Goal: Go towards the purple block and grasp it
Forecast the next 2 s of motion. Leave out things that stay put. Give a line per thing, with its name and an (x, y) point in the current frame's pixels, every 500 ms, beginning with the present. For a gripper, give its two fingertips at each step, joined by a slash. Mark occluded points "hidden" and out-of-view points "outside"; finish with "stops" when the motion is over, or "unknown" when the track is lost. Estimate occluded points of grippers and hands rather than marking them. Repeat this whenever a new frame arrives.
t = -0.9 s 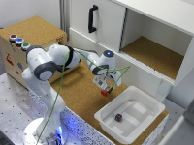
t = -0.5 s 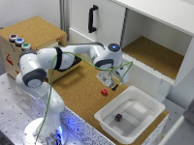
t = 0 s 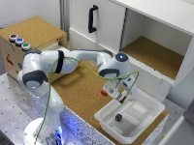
gripper: (128, 93)/(119, 86) (128, 110)/(117, 103) (124, 116)/(113, 111) (123, 116)/(112, 111) (122, 116)/(114, 112)

